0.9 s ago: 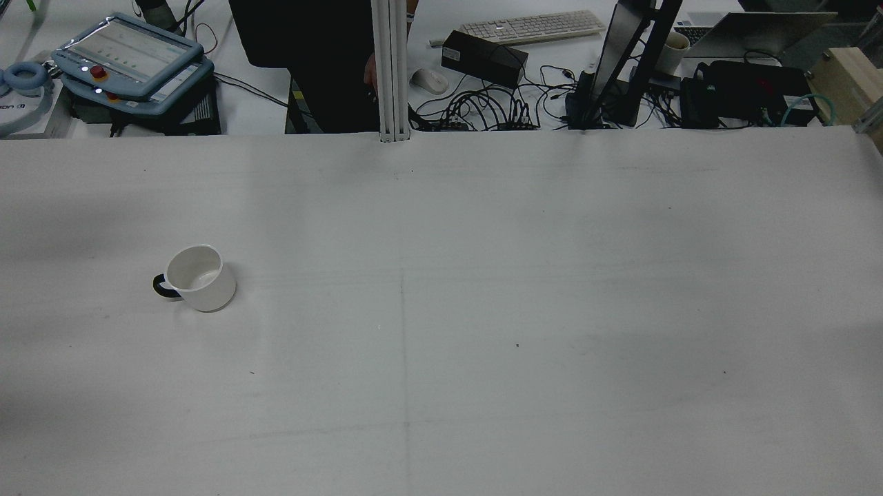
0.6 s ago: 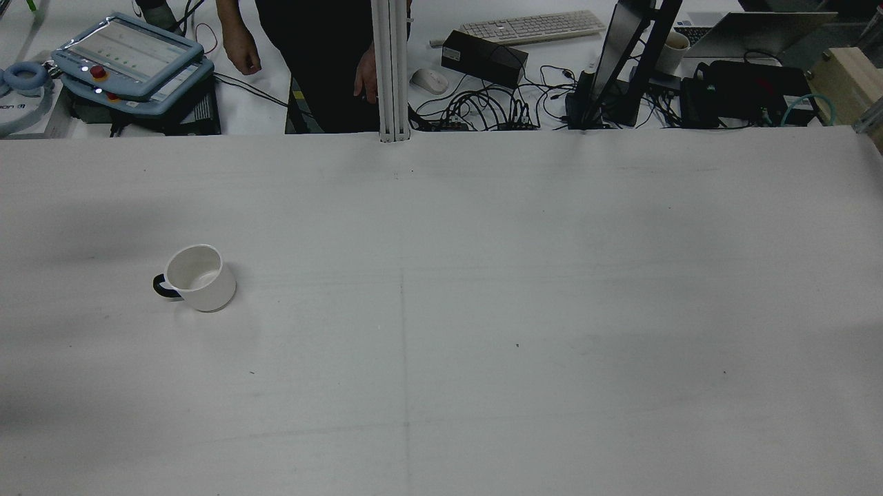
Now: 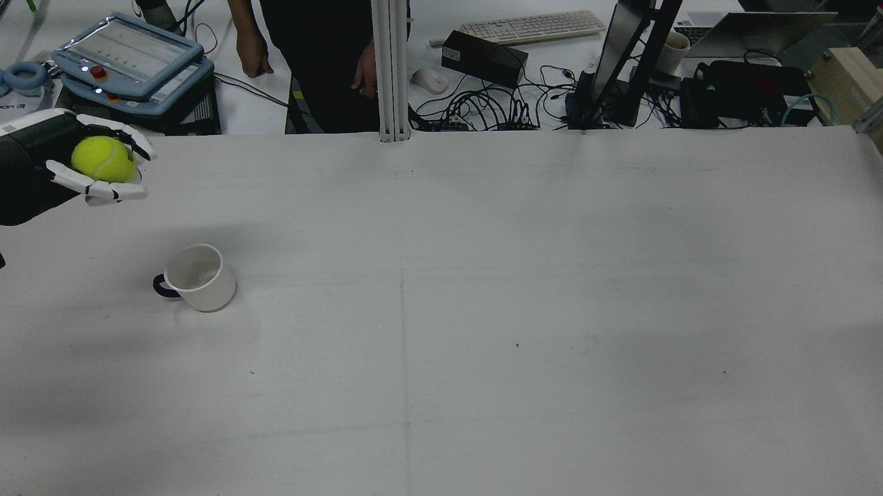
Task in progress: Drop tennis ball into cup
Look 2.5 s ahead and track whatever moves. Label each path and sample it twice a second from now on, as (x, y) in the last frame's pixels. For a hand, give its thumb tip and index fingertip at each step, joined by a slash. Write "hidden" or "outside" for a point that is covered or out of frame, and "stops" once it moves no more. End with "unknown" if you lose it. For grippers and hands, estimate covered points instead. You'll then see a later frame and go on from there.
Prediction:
yellow tennis ball: (103, 161) (143, 191) (150, 199) (200, 269) (199, 280) (200, 277)
black and white robot hand: (145, 193)/(155, 157) (179, 220)/(190, 186) (178, 217)/(204, 155) (179, 209)/(190, 124) (159, 183)/(168, 94) outside

